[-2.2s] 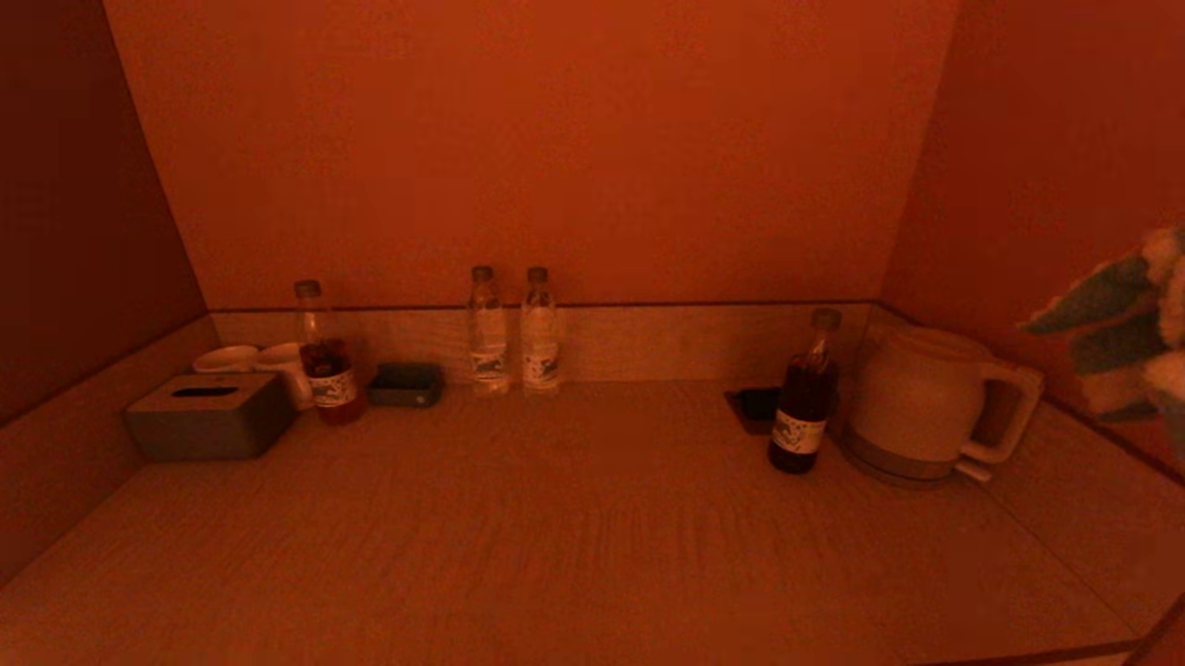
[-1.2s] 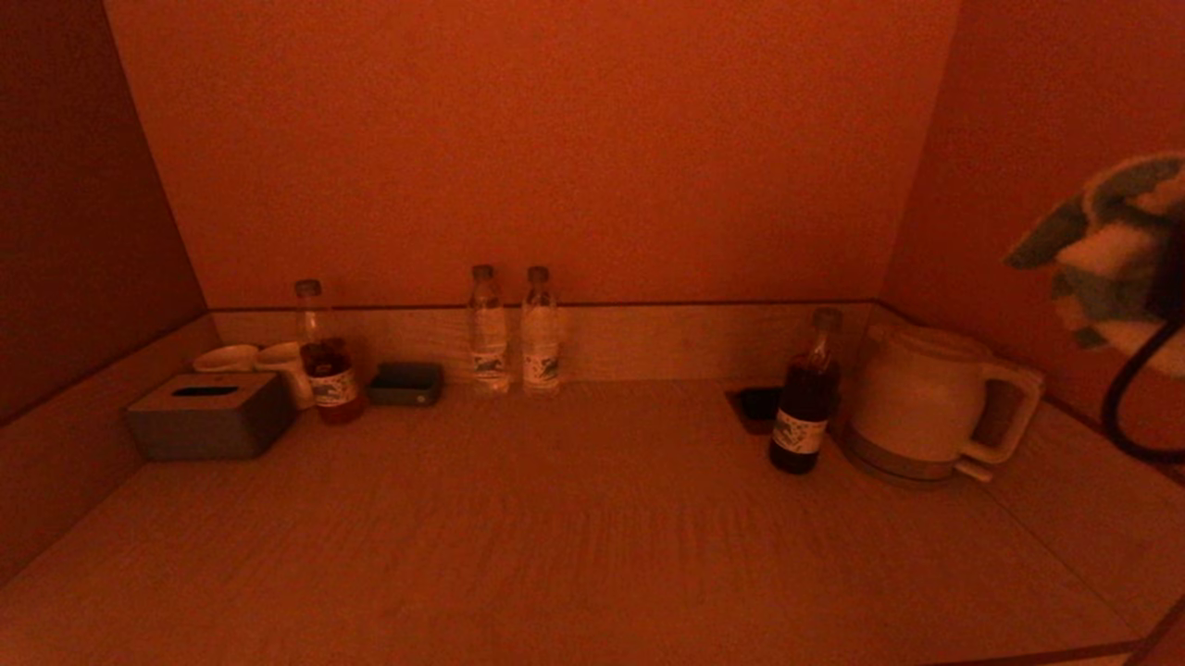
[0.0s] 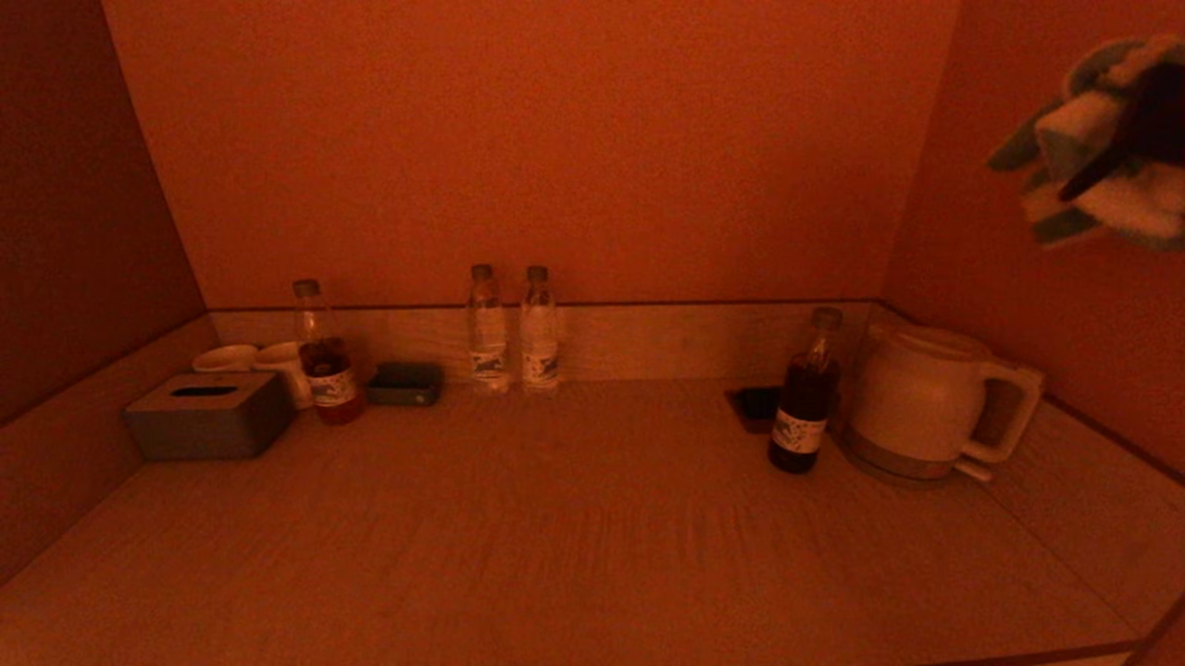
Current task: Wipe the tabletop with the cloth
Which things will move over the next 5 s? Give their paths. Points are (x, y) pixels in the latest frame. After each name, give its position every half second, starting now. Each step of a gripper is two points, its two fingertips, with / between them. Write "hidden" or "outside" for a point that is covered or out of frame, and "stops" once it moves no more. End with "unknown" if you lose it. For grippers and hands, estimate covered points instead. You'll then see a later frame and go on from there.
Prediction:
green and white striped cloth: (1104, 148) (1071, 280) (1056, 390) (1062, 427) (1041, 449) (1021, 470) (1009, 482) (997, 494) (989, 505) (985, 515) (978, 520)
robot's right gripper: (1140, 128)/(1157, 130) (1067, 246)/(1083, 249) (1043, 353)/(1058, 356) (1035, 382)/(1050, 385) (1012, 402)/(1026, 405) (991, 424)/(1005, 427) (982, 437)/(996, 439) (963, 447)/(976, 449) (954, 457)/(967, 460) (949, 468)/(962, 470) (937, 474)/(949, 476)

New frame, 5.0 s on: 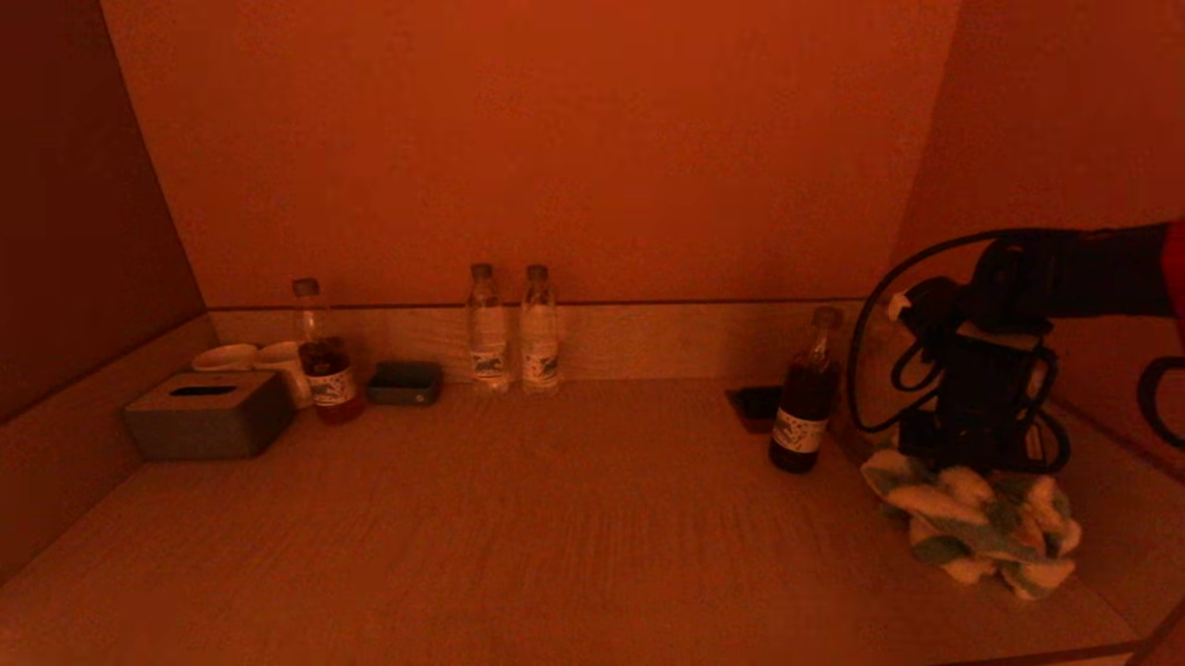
robot's right gripper: (937, 474)/(949, 476) (946, 478)/(959, 479) (951, 483)/(963, 484) (925, 487)/(983, 492) (903, 468)/(997, 476) (890, 423)/(1009, 432) (928, 369)/(1021, 380) (1019, 330)/(1020, 331) outside outside outside

